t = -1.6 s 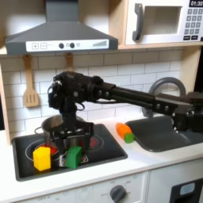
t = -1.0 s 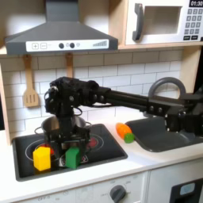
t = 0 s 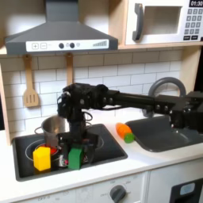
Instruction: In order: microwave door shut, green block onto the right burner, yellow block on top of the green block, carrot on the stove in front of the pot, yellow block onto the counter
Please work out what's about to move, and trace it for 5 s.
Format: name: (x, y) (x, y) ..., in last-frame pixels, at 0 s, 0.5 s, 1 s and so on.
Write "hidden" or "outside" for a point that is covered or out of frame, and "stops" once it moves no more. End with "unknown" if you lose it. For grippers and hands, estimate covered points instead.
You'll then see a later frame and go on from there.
green block: (76, 158) (75, 158) (74, 158) (78, 155) (82, 151) (93, 147) (102, 146) (106, 145) (109, 145) stops
gripper: (79, 155) (77, 155) (74, 155) (77, 154) (78, 148) (92, 144) (100, 143) (104, 142) (107, 143) stops

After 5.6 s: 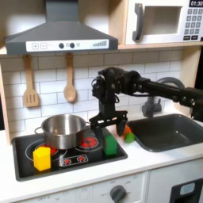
gripper: (109, 134) (103, 127) (99, 130) (95, 130) (81, 133) (69, 135) (61, 136) (50, 138) (45, 140) (42, 146) (40, 150)

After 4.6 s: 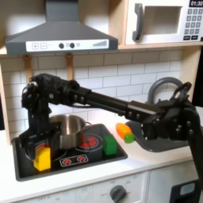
yellow block: (42, 159) (42, 159) (42, 159) (42, 159) (42, 159) (42, 159) (42, 159) (43, 159) (44, 158) (43, 156) (45, 148)
gripper: (42, 148) (40, 150) (40, 150) (43, 150) (43, 150) (42, 152) (44, 156) (44, 159) (45, 159) (43, 156) (46, 147)

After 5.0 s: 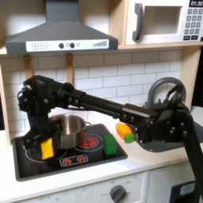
yellow block: (45, 148) (58, 144) (70, 139) (83, 136) (95, 132) (103, 129) (107, 129) (110, 128) (110, 130) (109, 132) (110, 132)
gripper: (46, 147) (58, 140) (69, 138) (82, 136) (96, 132) (104, 129) (108, 129) (111, 128) (110, 131) (110, 132) (110, 133)

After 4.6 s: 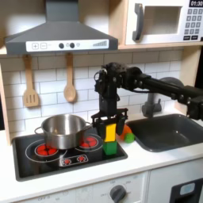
gripper: (110, 132) (110, 133) (111, 133) (110, 134) (110, 135) (112, 133) (110, 125) (107, 121) (108, 116) (111, 116) (119, 118)

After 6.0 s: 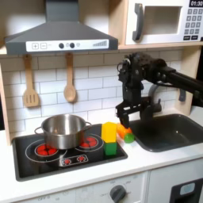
gripper: (134, 121) (135, 126) (132, 130) (130, 130) (136, 129) (139, 128) (135, 131) (133, 131) (131, 132) (128, 130) (126, 128)

